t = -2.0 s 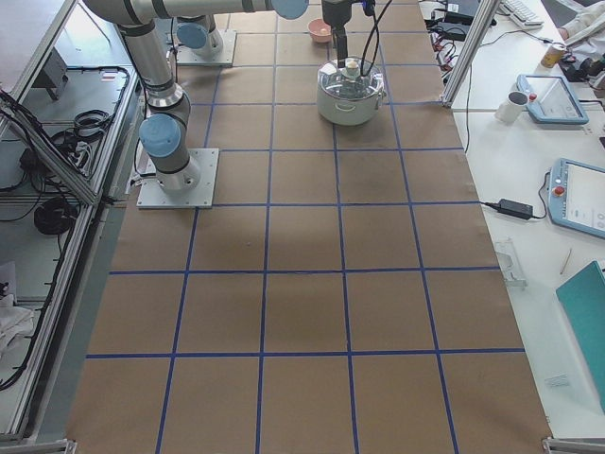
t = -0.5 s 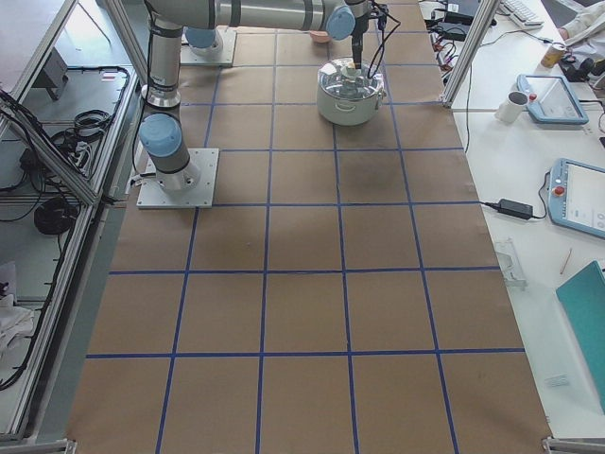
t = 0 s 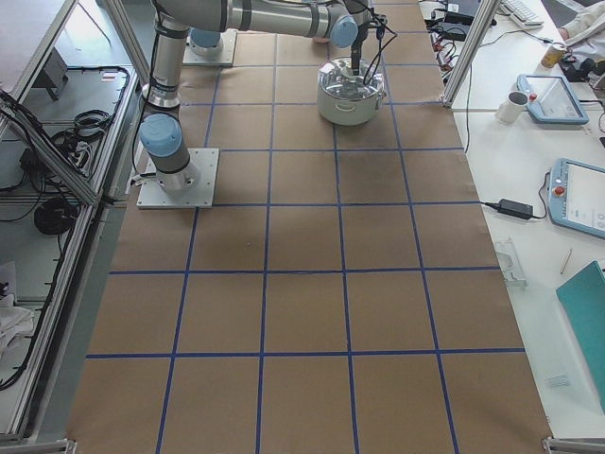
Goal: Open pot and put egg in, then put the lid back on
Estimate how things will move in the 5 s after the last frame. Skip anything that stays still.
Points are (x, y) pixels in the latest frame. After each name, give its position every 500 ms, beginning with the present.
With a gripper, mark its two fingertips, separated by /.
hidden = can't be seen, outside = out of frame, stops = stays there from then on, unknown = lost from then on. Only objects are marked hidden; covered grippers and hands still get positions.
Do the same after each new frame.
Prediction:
glass pot lid: (351, 78) (351, 78) (351, 77) (354, 73) (359, 84) (364, 99) (364, 110) (363, 116) stops
robot's left gripper: (334, 2)/(338, 13) (323, 17)/(326, 27) (316, 24)/(320, 34) (316, 27)/(319, 37) (318, 25)/(321, 36) (318, 25)/(321, 36) (321, 28)/(323, 39) (322, 30)/(324, 39) (322, 33)/(324, 38) (325, 27)/(326, 33) (335, 8)/(336, 14)
robot's right gripper: (359, 58)/(357, 75) (357, 61)/(355, 77) (353, 67)/(352, 77) (357, 61)/(356, 70) (362, 67)/(363, 76) (368, 88)/(371, 98) (368, 95)/(372, 105) (366, 101)/(370, 112) (363, 98)/(367, 109) stops

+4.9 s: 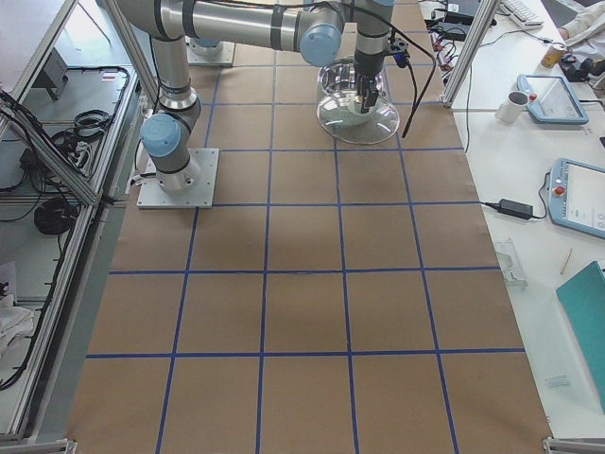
glass pot lid: (358, 117) (358, 118) (357, 119) (357, 119) (357, 119) (357, 119) (357, 119) (358, 117) (359, 110) (358, 91) (356, 72)
robot's left gripper: (331, 12)/(333, 18) (348, 7)/(349, 13) (356, 22)/(355, 29) (355, 57)/(353, 64) (352, 80)/(350, 88) (349, 91)/(347, 99) (348, 95)/(345, 102) (350, 82)/(345, 96) (337, 41)/(333, 54) outside/(316, 1) outside
robot's right gripper: (361, 102)/(365, 113) (361, 103)/(365, 113) (361, 103)/(365, 114) (361, 104)/(365, 115) (361, 104)/(365, 115) (361, 104)/(365, 115) (361, 103)/(365, 114) (361, 103)/(365, 114) (363, 98)/(366, 109) (365, 76)/(367, 86) (363, 53)/(362, 63)

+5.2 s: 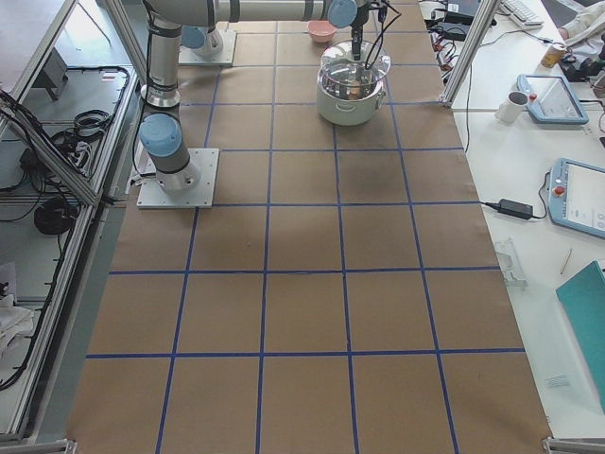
glass pot lid: (355, 62) (354, 66) (352, 70) (352, 72) (351, 73) (351, 74) stops
robot's right gripper: (359, 51)/(359, 60) (357, 56)/(356, 65) (356, 61)/(355, 69) (355, 61)/(354, 70) (355, 63)/(353, 72) (355, 63)/(353, 72) (355, 63)/(353, 73) (355, 63)/(353, 73) (357, 59)/(357, 70) (358, 58)/(360, 72) (345, 49)/(350, 68)

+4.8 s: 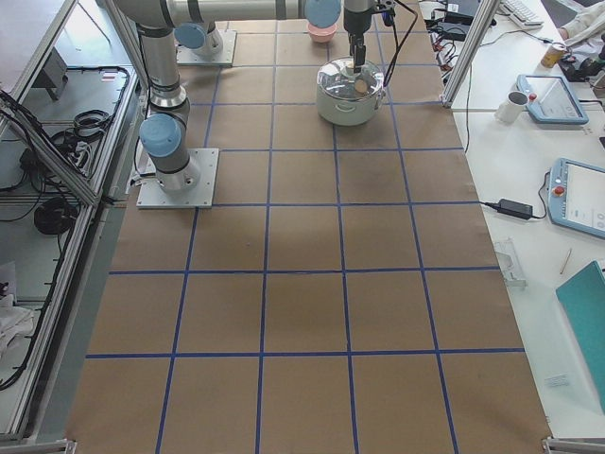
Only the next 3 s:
robot's right gripper: (353, 56)/(356, 72) (338, 51)/(342, 70) (329, 52)/(334, 71) stops

